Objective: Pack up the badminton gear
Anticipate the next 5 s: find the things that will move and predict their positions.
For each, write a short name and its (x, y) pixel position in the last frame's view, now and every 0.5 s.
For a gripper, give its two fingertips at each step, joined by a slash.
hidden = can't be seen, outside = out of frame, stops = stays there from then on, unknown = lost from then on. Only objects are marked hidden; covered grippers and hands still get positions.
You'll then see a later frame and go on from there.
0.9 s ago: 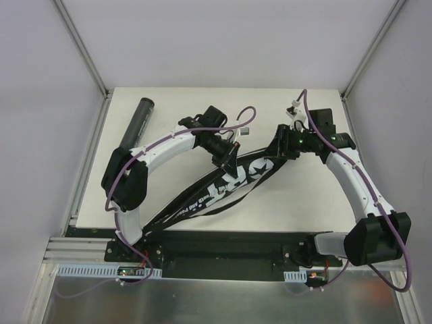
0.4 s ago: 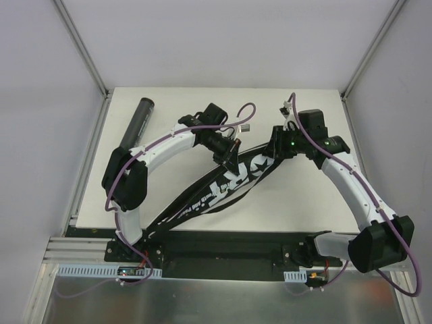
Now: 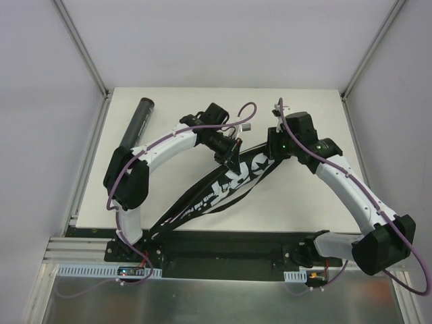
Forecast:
black badminton racket bag: (234, 178) (236, 177) (236, 176) (237, 177) (238, 177) (239, 174) (242, 171) (249, 162) (250, 162) (253, 162) (258, 161)
robot's left gripper: (240, 173)/(241, 173) (242, 173)/(242, 173) (241, 173)/(242, 173) (240, 174)/(241, 174) (242, 174)/(242, 175) (223, 181)/(229, 186) (216, 188)/(217, 188) (227, 171)/(230, 173) (220, 157)/(231, 162) (239, 150)/(249, 152) (247, 150)/(255, 153)
robot's right gripper: (265, 152)/(270, 151) (266, 151)/(271, 150) (268, 148)/(268, 148) (252, 156)/(252, 156) (246, 161)/(246, 161) (249, 153)/(249, 153) (246, 153)/(246, 153) (233, 166)/(233, 166) (232, 169)/(232, 169) stops

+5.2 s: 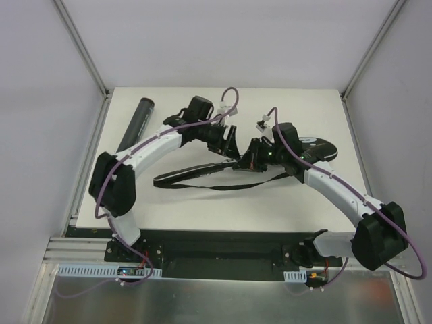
black badminton racket bag: (261, 161) (265, 157) (274, 148) (273, 147) (282, 146) (289, 146) (295, 146) (295, 146) (277, 141) (258, 131) (251, 133)
robot's left gripper: (231, 153)/(240, 156) (186, 152)/(197, 154) (188, 174)/(198, 184) (191, 178)/(193, 181) (203, 175)/(204, 177) (202, 170)/(207, 175) (205, 170)/(206, 171) (206, 168)/(207, 169) (196, 163)/(197, 163) (177, 166)/(189, 160) (179, 150)/(192, 152)
robot's right gripper: (234, 167)/(234, 167) (241, 162)/(241, 162) (256, 148)/(256, 148) (260, 144)/(260, 144) (217, 169)/(217, 169) (212, 163)/(212, 163) (213, 162)/(213, 162) (204, 166)/(204, 166) (245, 138)/(255, 144) (264, 160)/(283, 163) (280, 159)/(304, 161)

